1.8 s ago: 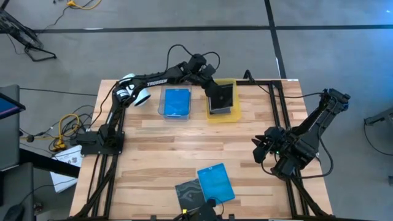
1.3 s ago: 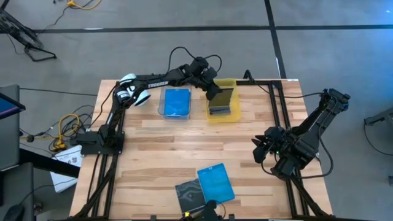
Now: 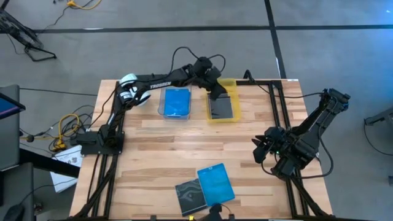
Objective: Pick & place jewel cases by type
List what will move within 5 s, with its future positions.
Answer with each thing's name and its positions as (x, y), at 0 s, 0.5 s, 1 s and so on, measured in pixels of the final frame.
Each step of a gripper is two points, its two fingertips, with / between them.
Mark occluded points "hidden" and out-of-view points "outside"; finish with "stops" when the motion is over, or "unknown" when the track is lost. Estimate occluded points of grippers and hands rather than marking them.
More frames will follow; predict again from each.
robot's left gripper: (226, 89)/(227, 91) (222, 105)/(222, 108) (216, 135)/(216, 138) (211, 147)/(211, 150) (201, 141)/(202, 145) (203, 153)/(204, 158) (184, 159)/(185, 162) (179, 163)/(179, 167) (174, 160)/(174, 163) (171, 156)/(172, 159) (169, 156)/(170, 159)
robot's right gripper: (253, 140)/(256, 137) (248, 146)/(251, 143) (245, 152)/(247, 148) (246, 155)/(247, 151) (245, 156)/(246, 152) (244, 157)/(246, 153) (240, 164)/(241, 160) (225, 190)/(226, 186) (223, 211)/(224, 207) (230, 208)/(231, 204) (227, 197)/(229, 193)

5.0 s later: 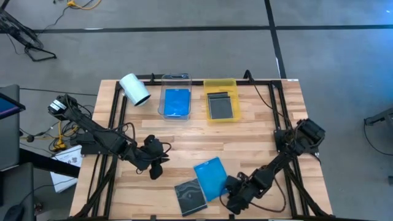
blue jewel case: (212, 179) (205, 166) (201, 161) (200, 160) (197, 158) (194, 156) stops
robot's left gripper: (169, 156)/(170, 159) (170, 150)/(171, 153) (174, 152)/(175, 154) (176, 149)/(177, 151) (174, 144)/(179, 147) (171, 144)/(177, 147) (174, 151)/(179, 153) (178, 153)/(183, 156) (178, 154)/(183, 156) (175, 155)/(181, 157) (175, 155)/(181, 158)
robot's right gripper: (227, 197)/(229, 193) (220, 181)/(222, 177) (218, 171)/(220, 168) (217, 169)/(219, 165) (215, 164)/(217, 160) (213, 160)/(214, 157) (209, 159)/(211, 155) (210, 160)/(212, 157) (216, 161)/(217, 158) (214, 169)/(215, 165) (211, 170)/(212, 166)

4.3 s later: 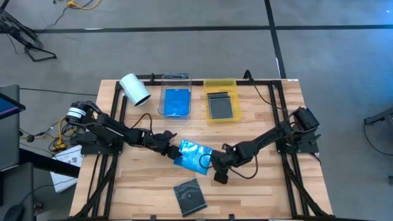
robot's left gripper: (175, 154)/(181, 157) (175, 155)/(181, 157) (177, 156)/(182, 158) (177, 156)/(182, 159) (177, 156)/(182, 158) (177, 157)/(182, 159) (179, 158)/(183, 161) (172, 161)/(177, 164) (171, 159)/(176, 160) (172, 155)/(178, 156) (175, 157)/(181, 157)

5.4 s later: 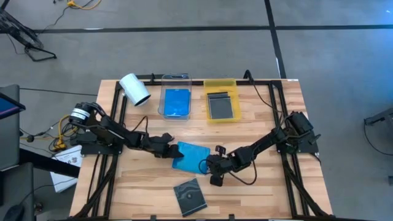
blue jewel case: (192, 158) (192, 157) (192, 156) (193, 155) (193, 156) (194, 156) (190, 150) (183, 126) (177, 101) (174, 95) (175, 98)
robot's left gripper: (179, 156)/(185, 156) (185, 153)/(189, 154) (186, 154)/(189, 155) (187, 154)/(188, 154) (188, 155)/(188, 155) (188, 155)/(189, 155) (185, 148)/(185, 148) (177, 127)/(177, 128) (170, 95)/(171, 96) (169, 91)/(169, 92) (166, 96)/(166, 98)
robot's right gripper: (209, 167)/(210, 162) (209, 167)/(210, 162) (209, 167)/(210, 163) (209, 167)/(210, 163) (210, 169)/(211, 165) (219, 167)/(220, 163) (224, 165)/(226, 161) (221, 166)/(222, 161) (219, 165)/(221, 161) (217, 161)/(220, 158) (215, 156)/(218, 152)

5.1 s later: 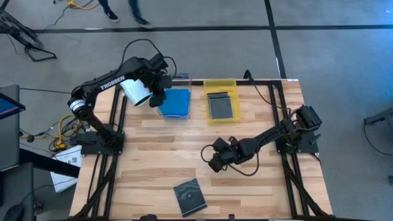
robot's left gripper: (166, 98)/(166, 99) (167, 100)/(167, 102) (170, 95)/(169, 100) (171, 88)/(170, 95) (173, 81)/(173, 89) (174, 85)/(174, 93) (178, 122)/(178, 129) (183, 165)/(183, 172) (173, 189)/(174, 198) (174, 194)/(175, 202) (183, 177)/(185, 184)
robot's right gripper: (214, 154)/(217, 151) (213, 153)/(215, 150) (213, 153)/(215, 150) (213, 154)/(215, 150) (213, 154)/(215, 151) (213, 154)/(215, 151) (207, 165)/(209, 161) (213, 186)/(212, 181) (213, 188)/(213, 183) (216, 188)/(215, 183) (217, 186)/(216, 181)

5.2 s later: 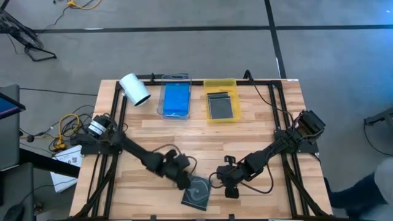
black jewel case: (197, 192) (197, 192) (197, 192) (199, 191) (207, 180) (214, 171) (216, 167) (218, 163) stops
robot's left gripper: (186, 167)/(189, 173) (181, 188)/(180, 195) (181, 209)/(180, 216) (185, 207)/(184, 214) (189, 197)/(188, 203) (200, 166)/(201, 172) (201, 159)/(203, 165) (201, 161)/(204, 164) (201, 158)/(207, 162) stops
robot's right gripper: (221, 183)/(221, 179) (228, 188)/(228, 183) (226, 185)/(226, 181) (225, 186)/(225, 181) (225, 186)/(225, 181) (225, 186)/(225, 181) (236, 183)/(236, 179) (236, 175)/(237, 171) (233, 174)/(234, 170) (230, 173)/(231, 169) (229, 174)/(230, 170)

